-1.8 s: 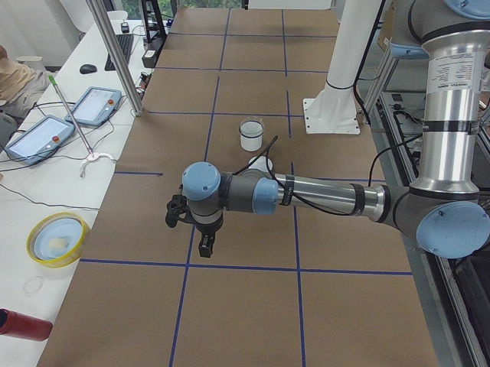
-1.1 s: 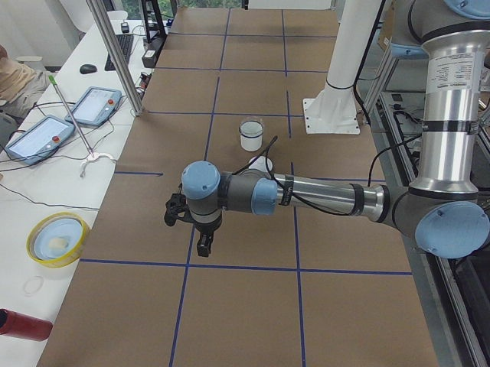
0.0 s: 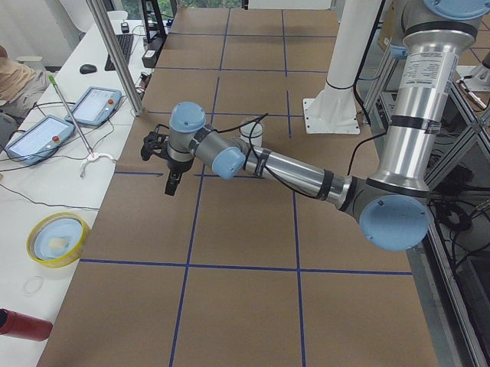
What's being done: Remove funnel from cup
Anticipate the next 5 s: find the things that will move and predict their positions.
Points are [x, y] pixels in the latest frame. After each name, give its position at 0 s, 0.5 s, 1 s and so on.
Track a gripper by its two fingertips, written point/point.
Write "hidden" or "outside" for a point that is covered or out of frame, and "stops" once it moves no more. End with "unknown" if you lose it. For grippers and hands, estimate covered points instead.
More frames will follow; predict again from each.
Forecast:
clear glass funnel: [251, 126] [251, 126] [251, 126] [251, 126] [251, 126] [251, 126] [253, 118] [236, 107] [204, 119] [177, 132] [175, 141]
robot's left gripper: [172, 192]/[181, 170] [212, 144]/[213, 125] [242, 118]/[239, 103] [248, 124]/[245, 112] [252, 125]/[249, 115] [251, 120]/[251, 119] [252, 112]/[252, 112] [232, 96]/[231, 95] [194, 97]/[194, 97] [168, 123]/[168, 122] [165, 137]/[164, 136]

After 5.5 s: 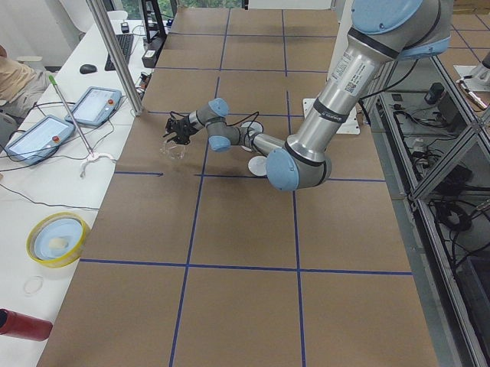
robot's left gripper: [169, 142]/[166, 137] [174, 137]/[166, 120] [191, 126]/[185, 107] [220, 139]/[219, 120] [254, 159]/[254, 142] [259, 167]/[258, 151] [261, 167]/[260, 152] stops

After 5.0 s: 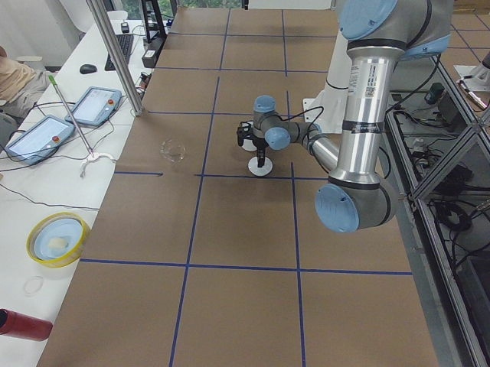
white round lid: [260, 165] [261, 161] [262, 157] [261, 144] [257, 131] [252, 130] [248, 128] stops
robot's left gripper: [261, 167]/[260, 155] [261, 165]/[261, 158] [261, 160]/[261, 154] [265, 144]/[264, 138] [255, 127]/[254, 122] stops

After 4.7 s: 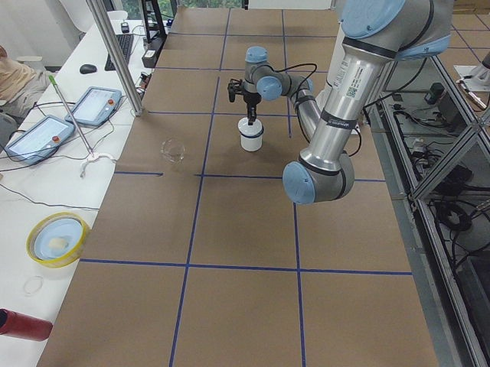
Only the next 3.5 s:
robot's left gripper: [251, 125]/[250, 120] [252, 127]/[251, 121] [253, 128]/[251, 115] [240, 130]/[243, 114] [205, 180]/[216, 162] [213, 261]/[221, 235] [221, 283]/[228, 255] [220, 286]/[227, 259]

